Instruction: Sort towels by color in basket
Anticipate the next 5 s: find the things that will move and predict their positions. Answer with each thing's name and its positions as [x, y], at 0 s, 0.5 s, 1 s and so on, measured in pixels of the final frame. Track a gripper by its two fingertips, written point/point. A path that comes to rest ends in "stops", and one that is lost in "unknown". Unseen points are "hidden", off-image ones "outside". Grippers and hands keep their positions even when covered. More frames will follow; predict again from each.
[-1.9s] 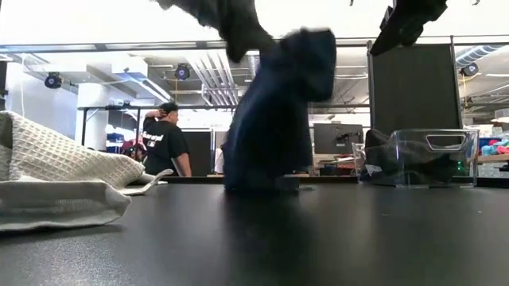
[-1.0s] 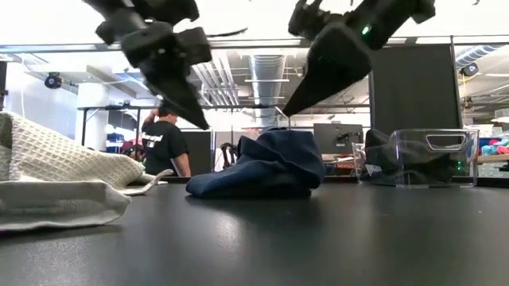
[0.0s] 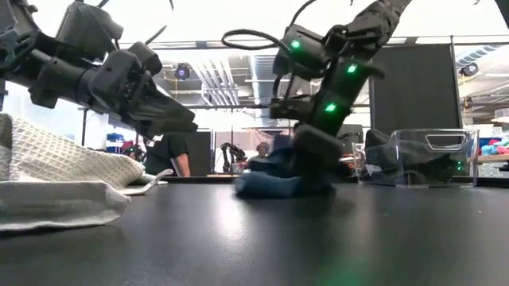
navy blue towel: [286, 172] [360, 75] [406, 124] [410, 153] [412, 155] [413, 155] [411, 155] [406, 156] stops
clear plastic basket: [417, 159] [417, 159] [417, 159] [417, 159] [417, 159] [418, 159] [415, 159] [408, 159] stops
left gripper: [194, 115]/[197, 127] [195, 109]/[198, 122] [193, 113]/[196, 127] [192, 117]/[192, 130] [184, 107]/[187, 120] [171, 88]/[177, 103] [166, 81]/[173, 98] [162, 84]/[170, 102] [160, 88]/[169, 105] [159, 92]/[169, 107] [163, 82]/[171, 99]
right gripper: [297, 182]/[302, 180] [372, 68]/[378, 68] [402, 115]/[408, 115] [388, 163]/[396, 163] [391, 160]/[405, 159] [397, 140]/[410, 139] [396, 137]/[405, 137] [385, 157]/[394, 157] [380, 157]/[399, 154] [379, 144]/[415, 135] [388, 166]/[404, 163]

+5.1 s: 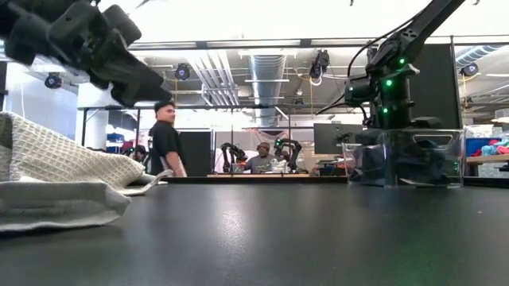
cream waffle towel: [64, 160] [64, 160] [66, 163] [111, 164] [190, 166] [209, 169] [209, 170] [209, 173] [233, 162] [348, 95] [464, 28]
left gripper: [164, 80]/[172, 97] [119, 126]/[121, 121] [103, 162]/[107, 158] [140, 170]/[142, 168] [218, 148]/[216, 148] [218, 106]/[218, 115] [190, 52]/[198, 71] [177, 52]/[186, 70] [166, 53]/[177, 70] [163, 61]/[174, 77] [160, 69]/[171, 84]
right gripper: [390, 170]/[402, 168] [386, 123]/[394, 123] [365, 96]/[376, 99] [342, 70]/[351, 78] [314, 76]/[318, 79] [281, 113]/[281, 103] [245, 135]/[246, 125] [224, 163]/[228, 157] [208, 186]/[213, 182] outside outside

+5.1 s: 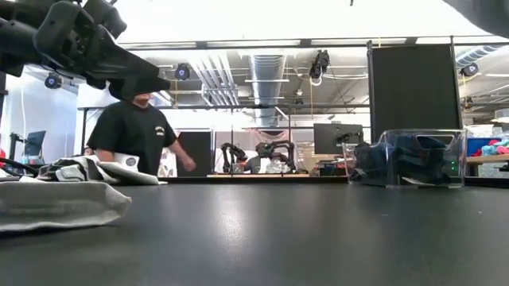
light gray towel: [92, 173] [92, 173] [92, 173] [92, 173] [92, 173] [92, 173] [92, 173] [92, 173] [146, 176] [214, 179] [282, 183]
left gripper: [159, 71]/[170, 85] [160, 77]/[171, 92] [160, 78]/[171, 92] [159, 77]/[171, 91] [159, 76]/[172, 91] [170, 94]/[169, 89] [143, 128]/[149, 129] [116, 162]/[130, 168] [157, 165]/[168, 170] [215, 159]/[219, 163] [274, 153]/[271, 155]
right gripper: outside outside outside outside outside outside outside [374, 41]/[377, 45] [365, 54]/[367, 54] [354, 69]/[354, 65] [343, 84]/[342, 76]

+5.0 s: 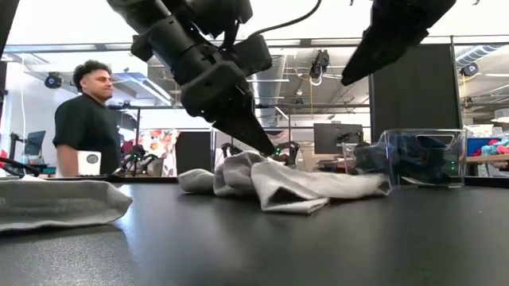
light gray towel: [282, 183] [282, 183] [282, 184] [297, 186] [382, 25] [490, 33] hidden hidden hidden hidden hidden
left gripper: [274, 153]/[271, 155] [235, 112]/[236, 118] [196, 71]/[200, 81] [163, 56]/[171, 71] [150, 50]/[163, 64] [154, 45]/[167, 60] [155, 53]/[168, 68] [156, 59]/[167, 74] [155, 62]/[167, 77] [153, 70]/[162, 78] [148, 89]/[148, 80]
right gripper: [343, 84]/[342, 76] [296, 124]/[299, 118] [249, 163]/[255, 160] [266, 181]/[270, 179] outside outside outside outside outside outside outside

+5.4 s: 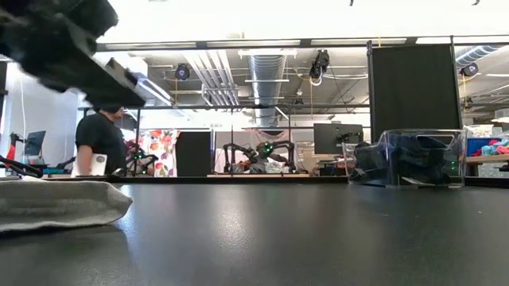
gray hemmed towel: [56, 205] [56, 205] [56, 205] [102, 196] [171, 181] [295, 154] [274, 178] [274, 184] [329, 119] [398, 36] [487, 115]
left gripper: [144, 104]/[138, 82] [60, 85]/[49, 64] outside outside [100, 110]/[102, 104] [220, 86]/[217, 92] [174, 68]/[183, 87] [145, 57]/[163, 78] [144, 67]/[159, 84] [148, 78]/[158, 91] [148, 79]/[158, 92]
right gripper: outside [419, 11]/[422, 11] [366, 15]/[370, 18] [337, 36]/[342, 39] [309, 59]/[313, 59] [286, 94]/[286, 83] [261, 130]/[267, 127] [250, 169]/[256, 167] outside outside outside

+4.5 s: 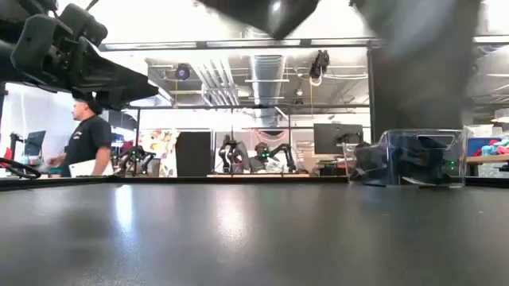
gray hemmed towel: [398, 36] [487, 115] hidden hidden hidden hidden hidden hidden hidden hidden hidden
left gripper: [148, 78]/[158, 91] [148, 79]/[158, 92] [148, 79]/[158, 93] [148, 80]/[158, 93] [142, 92]/[154, 106] [144, 122]/[147, 128] [150, 136]/[146, 136] [151, 135]/[147, 135] [153, 129]/[149, 129] [155, 122]/[152, 123] [158, 116]/[155, 117]

